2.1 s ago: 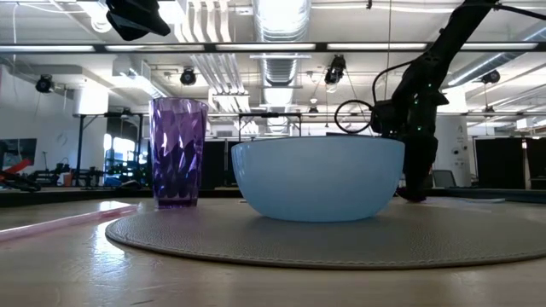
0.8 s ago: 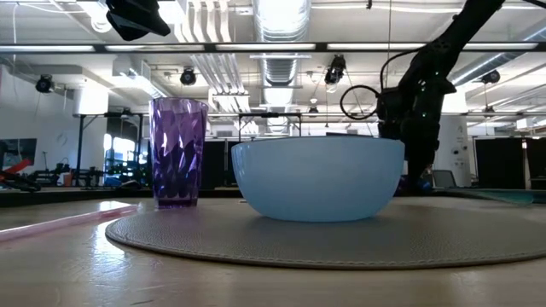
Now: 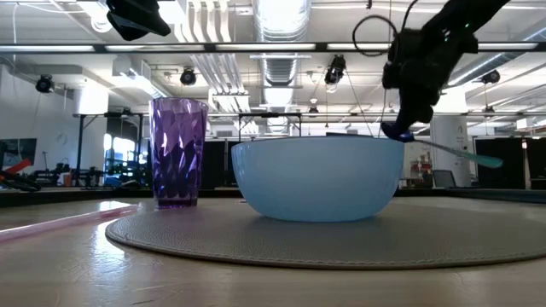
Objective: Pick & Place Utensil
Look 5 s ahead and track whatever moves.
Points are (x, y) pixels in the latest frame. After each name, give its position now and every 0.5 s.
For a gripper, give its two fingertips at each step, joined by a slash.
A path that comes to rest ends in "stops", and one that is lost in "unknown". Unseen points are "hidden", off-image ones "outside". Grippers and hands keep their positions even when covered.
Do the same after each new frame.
iridescent metal spoon: (439, 147) (435, 125) (429, 91) (420, 43) (386, 20) (343, 2) hidden hidden hidden hidden hidden
robot's left gripper: (167, 29)/(158, 10) (167, 29)/(158, 10) (166, 29)/(158, 10) (167, 31)/(158, 11) (186, 11)/outside (205, 1)/outside outside outside outside outside outside
robot's right gripper: (395, 131)/(395, 131) (392, 108)/(392, 108) (387, 77)/(387, 77) (378, 32)/(378, 32) outside outside outside outside outside outside outside

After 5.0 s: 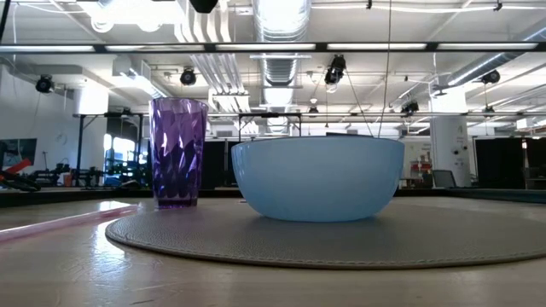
iridescent metal spoon: hidden hidden hidden hidden hidden hidden (253, 7) (247, 31) (239, 56) (247, 63) (232, 92)
robot's left gripper: outside outside outside outside outside outside outside (174, 17)/(174, 17) (175, 37)/(175, 37) (199, 53)/(199, 53) (177, 73)/(177, 73)

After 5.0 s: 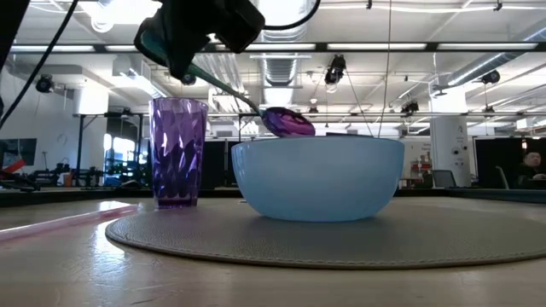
iridescent metal spoon: (232, 92) (227, 107) (238, 107) (236, 114) (234, 120) (250, 123) (258, 127) (255, 132) (252, 137) (252, 139) (254, 142)
robot's left gripper: (177, 73)/(177, 73) (173, 82)/(173, 82) (186, 85)/(186, 85) (170, 115)/(170, 115) (186, 100)/(187, 100) (205, 89)/(205, 89) (217, 90)/(218, 90) (207, 106)/(208, 105) (210, 104)/(213, 102) (209, 105)/(216, 100) (203, 106)/(220, 92)

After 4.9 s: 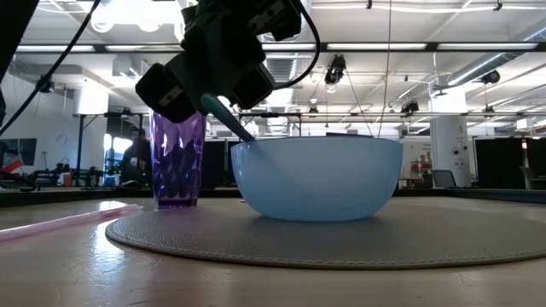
robot's left gripper: (204, 107)/(220, 93) (222, 79)/(238, 58) (243, 29)/(254, 5) outside outside outside outside outside outside outside outside
robot's right gripper: outside outside outside outside outside (379, 11)/(385, 24) (364, 55)/(376, 66) (354, 109)/(368, 115) (345, 117)/(357, 126) (346, 131)/(358, 140) (343, 154)/(354, 164)

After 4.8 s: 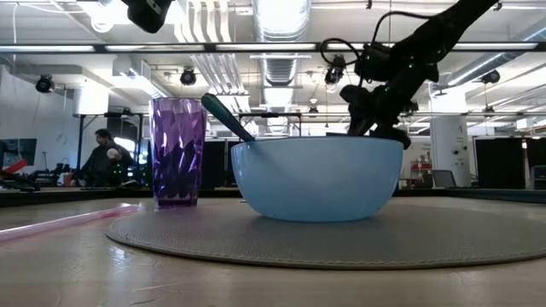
clear bent straw: (300, 201) (300, 201) (300, 201) (300, 201) (300, 201) (299, 200) (299, 196) (299, 189) hidden (311, 83) (323, 24)
robot's right gripper: (346, 147)/(357, 157) (340, 162)/(351, 172) (329, 178)/(342, 190) (329, 185)/(342, 198) (322, 185)/(334, 198) (326, 190)/(331, 195) (328, 191)/(328, 192) (326, 181)/(326, 181) (326, 141)/(326, 141) (343, 86)/(343, 86) (354, 25)/(354, 26)

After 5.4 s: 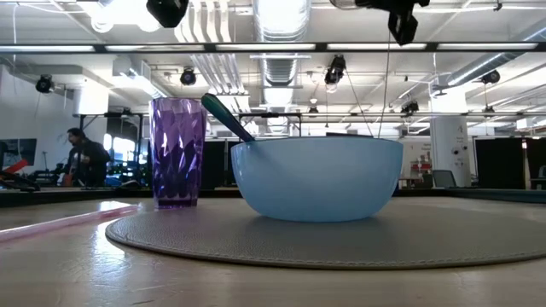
clear bent straw: (334, 2) hidden hidden hidden hidden hidden hidden hidden hidden hidden (266, 2)
robot's right gripper: (355, 5)/(355, 5) outside outside outside outside outside outside outside outside outside outside

